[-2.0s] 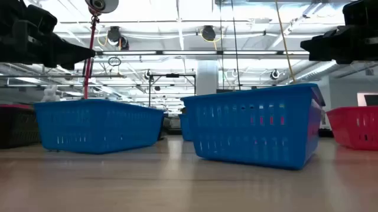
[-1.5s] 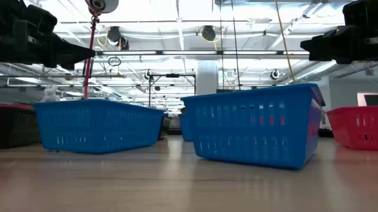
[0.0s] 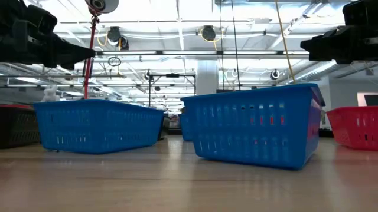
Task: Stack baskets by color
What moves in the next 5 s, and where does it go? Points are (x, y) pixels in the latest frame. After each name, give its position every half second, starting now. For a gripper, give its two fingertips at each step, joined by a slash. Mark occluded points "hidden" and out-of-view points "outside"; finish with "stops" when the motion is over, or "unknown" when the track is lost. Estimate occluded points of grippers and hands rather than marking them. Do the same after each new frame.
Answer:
robot's left gripper: (94, 53)/(93, 53) (94, 53)/(93, 53) (94, 53)/(93, 53) (94, 53)/(93, 53) (94, 53)/(93, 52) (94, 54)/(93, 53) (94, 54)/(93, 53) (94, 53)/(93, 53) (88, 5)/(88, 5) outside outside
robot's right gripper: (303, 54)/(303, 54) (303, 54)/(303, 54) (303, 54)/(303, 54) (303, 47)/(303, 47) (303, 38)/(303, 38) outside outside outside outside outside outside

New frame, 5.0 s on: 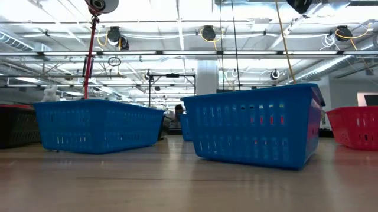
red plastic basket: (360, 128) (360, 128) (360, 128) (360, 128) (360, 128) (360, 128) (360, 128) (361, 128) (346, 97) (292, 34) (250, 31)
robot's right gripper: outside outside outside outside/(363, 7) outside outside outside outside (363, 81)/(362, 81) (307, 38)/(307, 39) (268, 36)/(269, 36)

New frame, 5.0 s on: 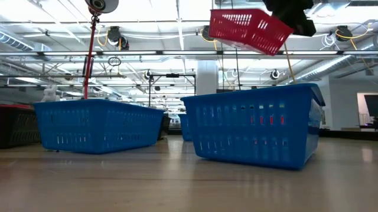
red plastic basket: (250, 31) (245, 49) (250, 72) (255, 93) (255, 98) (255, 106) (256, 109) (258, 114) stops
robot's right gripper: (268, 36)/(269, 36) (262, 49)/(263, 50) (268, 71)/(268, 71) (274, 91)/(275, 91) (272, 93)/(273, 93) (273, 98)/(274, 98) (278, 101)/(279, 101) (280, 109)/(281, 109) (277, 110)/(278, 111) stops

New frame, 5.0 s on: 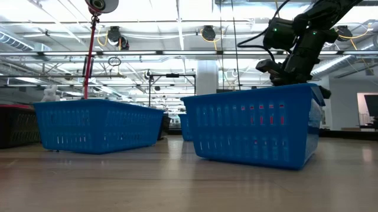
red plastic basket: (258, 115) (260, 125) stops
robot's left gripper: outside outside outside (153, 1)/outside (156, 8)/(156, 8) (156, 8)/(156, 8) (156, 7)/(156, 7) outside (239, 1)/outside (252, 92)/(245, 94) (246, 98)/(245, 98)
robot's right gripper: (276, 111)/(278, 112) (267, 97)/(275, 103) (258, 75)/(260, 82) (258, 87)/(257, 88) (245, 104)/(245, 104) (241, 118)/(241, 118) (238, 95)/(238, 95) (265, 65)/(265, 65) (281, 42)/(281, 42) (282, 28)/(282, 28) (282, 28)/(282, 28)

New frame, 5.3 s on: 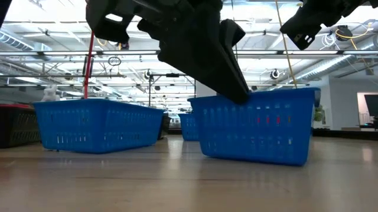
blue plastic basket: (255, 125) (250, 87) (249, 101) (254, 125) (247, 96) (218, 26) (206, 44) (209, 89) (206, 95) (203, 102) (202, 113)
robot's left gripper: (245, 96)/(244, 96) (229, 24)/(229, 24) (233, 57)/(231, 57) (248, 89)/(240, 89) (241, 95)/(240, 95) outside (208, 39)/(208, 39) (212, 84)/(212, 84) (208, 101)/(208, 101) (201, 98)/(201, 99) (203, 99)/(203, 99)
robot's right gripper: (282, 28)/(282, 28) (283, 30)/(283, 30) (284, 31)/(284, 31) (284, 32)/(284, 32) (284, 32)/(284, 32) (287, 36)/(287, 36) (291, 39)/(291, 39) (295, 36)/(295, 36) stops

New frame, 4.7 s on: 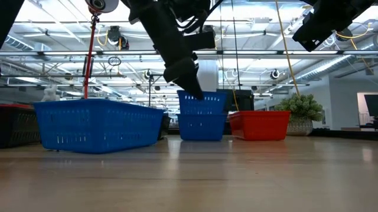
blue plastic basket: (202, 105) (202, 119) (203, 124) stops
black plastic basket: (13, 127) (13, 127) (13, 127) (13, 127) (13, 127) (13, 127) (13, 127) (17, 120) (39, 85) (86, 60) (123, 56)
robot's left gripper: (202, 98)/(202, 98) (202, 99)/(203, 100) (194, 69)/(196, 69) (140, 25)/(134, 20) (69, 50)/(55, 48) (13, 82)/outside outside outside (23, 64)/(22, 64) (83, 46)/(83, 46) (128, 44)/(128, 44)

